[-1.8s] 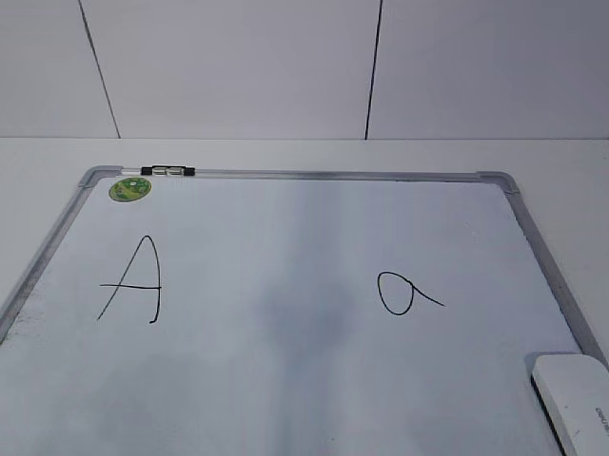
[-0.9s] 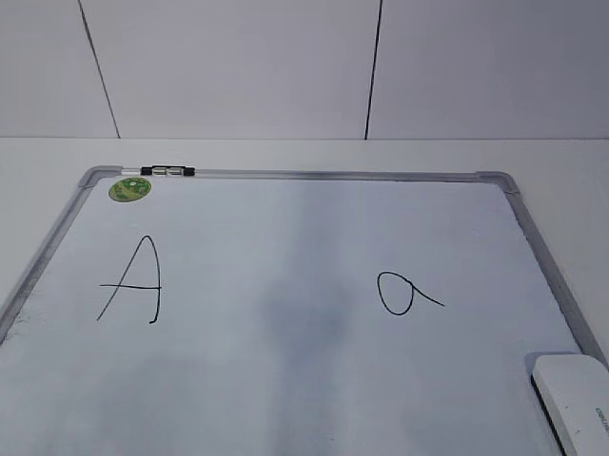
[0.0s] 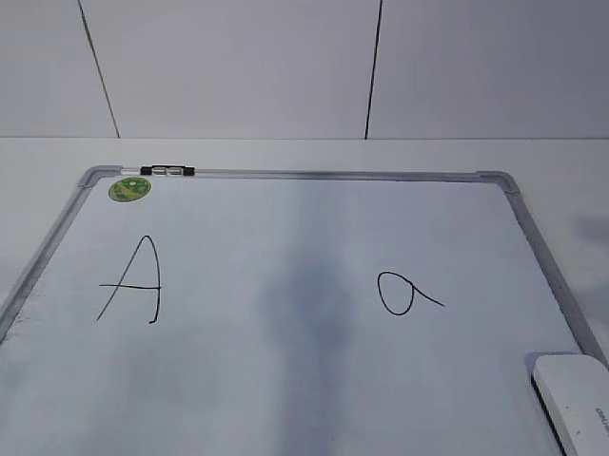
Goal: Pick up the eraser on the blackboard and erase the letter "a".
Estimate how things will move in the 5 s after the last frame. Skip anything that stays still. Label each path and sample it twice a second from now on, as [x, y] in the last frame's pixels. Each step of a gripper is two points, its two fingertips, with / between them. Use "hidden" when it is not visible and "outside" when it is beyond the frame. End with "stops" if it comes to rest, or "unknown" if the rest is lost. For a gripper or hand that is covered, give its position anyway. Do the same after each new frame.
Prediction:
left gripper: outside outside outside outside [1, 239]/[0, 237] [8, 250]/[0, 249] [17, 262]/[0, 261] [22, 267]/[0, 266] [25, 267]/[1, 266] [29, 277]/[6, 276] [29, 283]/[14, 282]
right gripper: outside outside outside outside [586, 410]/[607, 410] [596, 410]/[607, 410] stops

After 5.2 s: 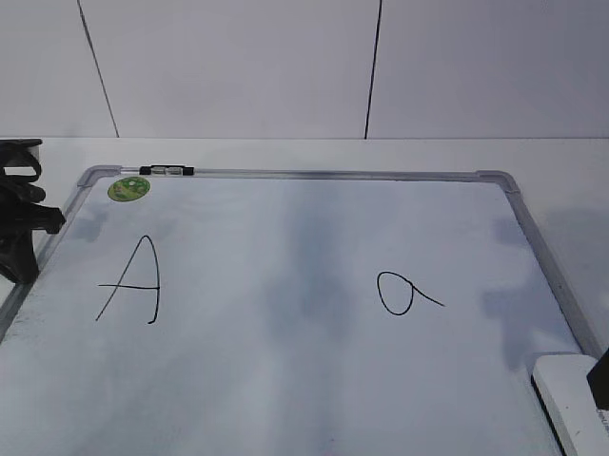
white board eraser: [582, 411] [582, 411] [582, 411] [582, 411] [582, 411] [582, 411] [584, 413] [590, 420] [587, 389] [559, 338] [517, 284]
right gripper: [599, 409]/[607, 409] outside [595, 408]/[607, 408] [578, 421]/[607, 418] [561, 433]/[607, 427] [557, 439]/[607, 430] [554, 446]/[607, 433] [560, 451]/[607, 436] [552, 400]/[607, 387] [521, 342]/[587, 328] [479, 289]/[553, 275]

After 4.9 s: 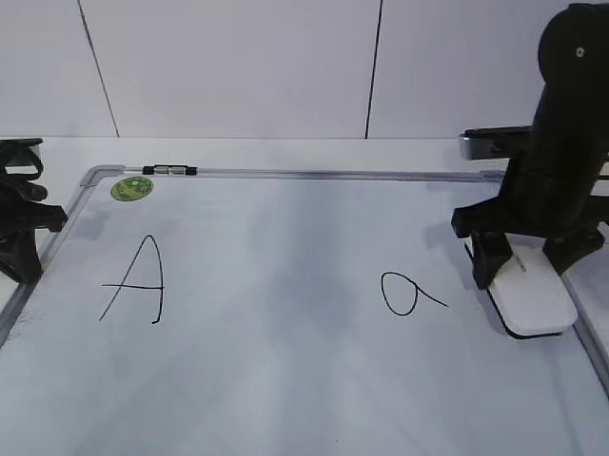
white board eraser: [521, 283] [498, 290] [463, 297] [385, 307] [391, 285] [458, 255] [409, 276] [337, 313] [359, 303] [418, 269] [474, 249]
right gripper: [482, 288]/[557, 273] [462, 298]/[533, 285] [429, 306]/[497, 286] [350, 320]/[411, 291] [358, 296]/[417, 270] [425, 262]/[488, 245] [375, 285]/[437, 262] [303, 325]/[363, 292] [326, 313]/[387, 285] [385, 276]/[447, 258] [439, 253]/[509, 239]

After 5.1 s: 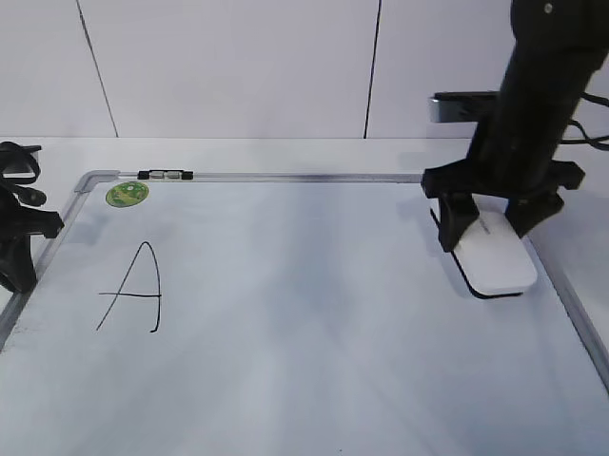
white board eraser: [483, 247] [560, 260] [549, 270] [546, 282] [544, 289] stops
left gripper: [26, 293]/[16, 292] [27, 293]/[17, 292] [27, 293]/[17, 292] [27, 293]/[17, 292] [27, 293]/[17, 292] [27, 293]/[17, 292] [27, 293]/[17, 292] [30, 295]/[10, 296] [22, 260]/[5, 261] [7, 204]/[1, 204] outside
right gripper: [447, 251]/[520, 237] [523, 262]/[600, 258] [513, 273]/[586, 268] [511, 285]/[583, 279] [509, 292]/[580, 286] [510, 289]/[580, 286] [504, 248]/[568, 250] [498, 201]/[564, 210] [524, 153]/[579, 165] [567, 105]/[606, 116] outside

